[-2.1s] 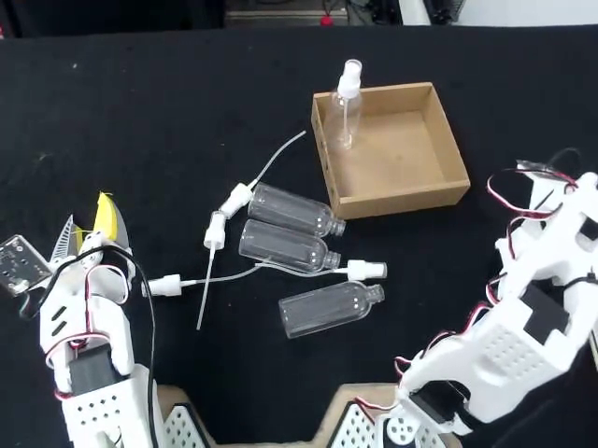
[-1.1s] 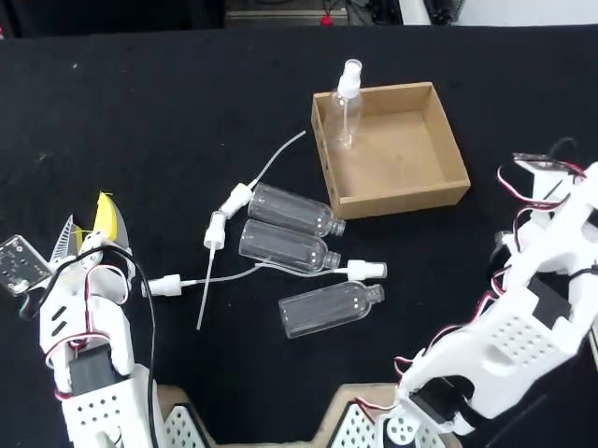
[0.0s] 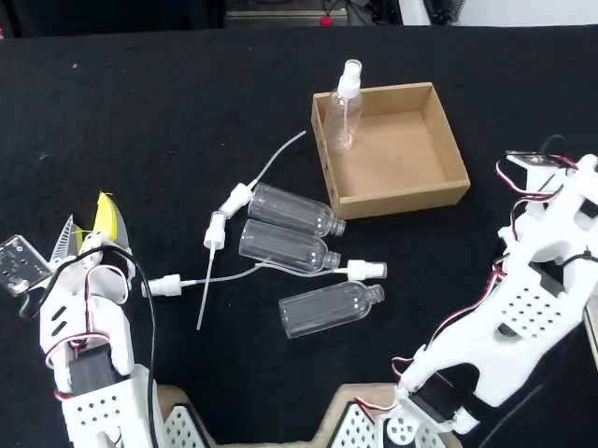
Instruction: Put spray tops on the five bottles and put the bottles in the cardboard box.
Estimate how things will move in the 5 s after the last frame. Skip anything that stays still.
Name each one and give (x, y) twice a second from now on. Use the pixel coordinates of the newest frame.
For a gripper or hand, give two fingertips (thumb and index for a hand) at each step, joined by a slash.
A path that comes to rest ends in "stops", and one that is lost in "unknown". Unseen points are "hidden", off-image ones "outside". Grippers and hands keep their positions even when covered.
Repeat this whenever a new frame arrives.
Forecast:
clear plastic bottle: hidden hidden (551, 259) (548, 244) (483, 203) (397, 196) (382, 207) (376, 212) stops
white spray top with tube: (187, 283) (187, 283) (187, 283) (187, 283) (187, 283) (187, 283) (187, 283) (187, 283) (187, 283) (192, 287) (180, 301)
left gripper: (73, 215)/(102, 192) (73, 215)/(102, 192) (73, 215)/(102, 192) (74, 214)/(103, 192) (81, 212)/(110, 193) (127, 226)/(161, 215) (135, 231)/(171, 220) (144, 263)/(176, 244) (155, 289)/(188, 262) (163, 300)/(194, 259) (160, 299)/(174, 284)
right gripper: (501, 269)/(540, 282) (501, 269)/(538, 282) (528, 247)/(570, 259) (527, 233)/(570, 242) (462, 195)/(507, 201) (374, 194)/(421, 192) (358, 205)/(407, 200) (351, 210)/(400, 204) stops

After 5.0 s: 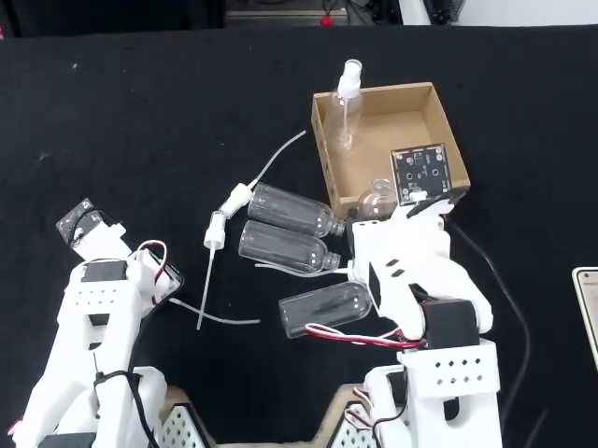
clear plastic bottle: (376, 212) (376, 212) (375, 213) (375, 214) (375, 214) (375, 215) (349, 217) (304, 226) (303, 234) stops
white spray top with tube: (180, 301) (147, 260) (72, 282) (47, 293) (55, 296) (57, 295) (81, 239) (136, 156) (228, 130) (261, 138) (276, 151)
left gripper: (160, 299)/(174, 284) (126, 263)/(141, 246) (68, 275)/(89, 266) (50, 284)/(73, 276) (58, 290)/(81, 279) (57, 288)/(80, 279) (79, 214)/(104, 209) (124, 120)/(155, 118) (211, 93)/(251, 97) (247, 101)/(288, 110) (263, 113)/(305, 127)
right gripper: (350, 210)/(400, 204) (350, 210)/(400, 204) (350, 211)/(399, 205) (349, 211)/(399, 206) (349, 212)/(399, 206) (349, 213)/(399, 206) (325, 220)/(372, 207) (280, 231)/(322, 210) stops

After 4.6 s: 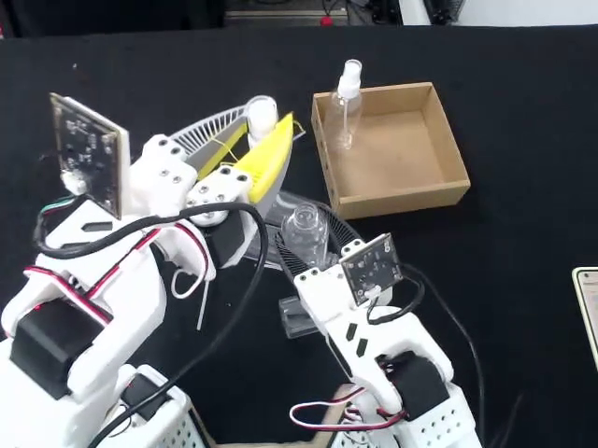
clear plastic bottle: (306, 237) (306, 237) (306, 237) (306, 237) (305, 237) (305, 238) (305, 239) (305, 239) (327, 217) (364, 181) (402, 144)
white spray top with tube: (264, 141) (279, 154) (292, 173) (304, 197) (312, 215) (309, 215) (305, 214) (303, 213) (328, 189) (370, 149) (412, 110)
left gripper: (251, 104)/(292, 114) (266, 115)/(308, 131) (274, 122)/(319, 141) (278, 126)/(325, 148) (281, 132)/(331, 156) (286, 146)/(334, 171) (291, 160)/(338, 186) (262, 152)/(310, 175) (227, 163)/(274, 179) (193, 189)/(236, 198) (158, 215)/(199, 217)
right gripper: (278, 234)/(323, 205) (278, 234)/(323, 205) (278, 234)/(323, 205) (278, 234)/(323, 205) (278, 234)/(323, 205) (278, 234)/(323, 205) (278, 234)/(323, 205) (278, 234)/(323, 205) (300, 210)/(347, 187) (337, 170)/(386, 157) (375, 129)/(426, 127)

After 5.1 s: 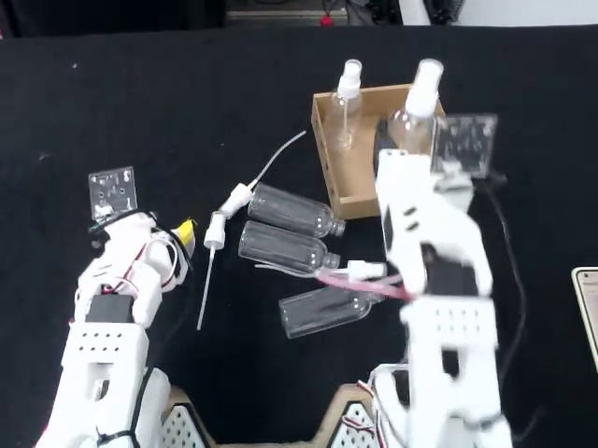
clear plastic bottle: (409, 137) (399, 113) (392, 99) (390, 102) (388, 105) (389, 102) (383, 115) (383, 115) (387, 115) (392, 116) (392, 117)
white spray top with tube: (420, 102) (410, 78) (402, 66) (398, 71) (394, 76) (396, 73) (391, 86) (391, 86) (395, 86) (400, 86) (400, 88)
right gripper: (382, 121)/(434, 121) (377, 96)/(423, 97) (373, 82)/(416, 83) (370, 86)/(413, 85) (367, 90)/(411, 88) (367, 88)/(413, 82) (364, 97)/(406, 92) (364, 97)/(406, 92) (368, 96)/(411, 92) (371, 95)/(416, 92) (372, 97)/(417, 95)
human hand: outside outside (445, 443)/(449, 433) (440, 435)/(442, 420) (435, 427)/(435, 407) (434, 429)/(433, 412) (428, 427)/(428, 410) (424, 425)/(424, 407) (422, 431)/(422, 414) (420, 437)/(420, 421) (421, 441)/(420, 426)

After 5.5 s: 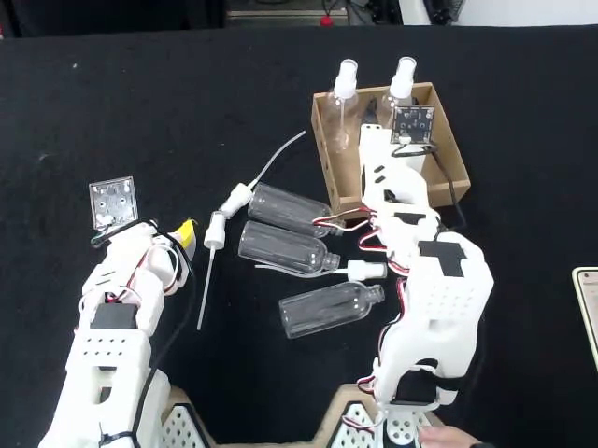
clear plastic bottle: (392, 119) (393, 120) (395, 121) (395, 121) (395, 121) (395, 121) (395, 121) (396, 123) (402, 127) (406, 130) (406, 129)
white spray top with tube: (400, 90) (401, 91) (402, 91) (403, 91) (403, 91) (403, 91) (403, 91) (405, 93) (411, 97) (416, 100) (416, 99)
clear bottle with white spray top: (342, 109) (342, 109) (342, 109) (342, 109) (342, 109) (342, 109) (342, 109) (343, 108) (349, 108) (354, 108) (354, 106)
right gripper: (373, 99)/(418, 98) (374, 104)/(420, 103) (376, 105)/(425, 105) (380, 103)/(435, 105) (413, 121)/(463, 122) (456, 141)/(494, 143) (447, 166)/(478, 168) (449, 181)/(477, 185) (450, 183)/(474, 187) (450, 179)/(472, 182) (444, 151)/(469, 153)
human hand: (422, 444)/(420, 430) (424, 446)/(425, 438) (425, 446)/(430, 444) outside outside outside outside outside outside outside outside

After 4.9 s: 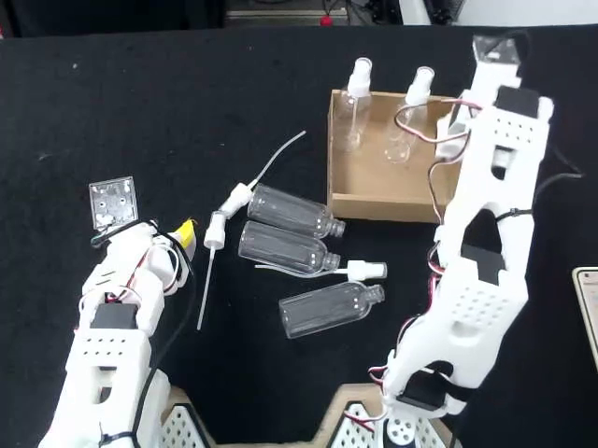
right gripper: (447, 154)/(472, 157) (432, 138)/(460, 140) (432, 145)/(462, 147) (421, 154)/(449, 155) (412, 155)/(442, 155) (395, 152)/(425, 152) (395, 154)/(425, 154) (395, 150)/(425, 150) (408, 148)/(437, 148) (412, 146)/(440, 146) (402, 143)/(430, 143)

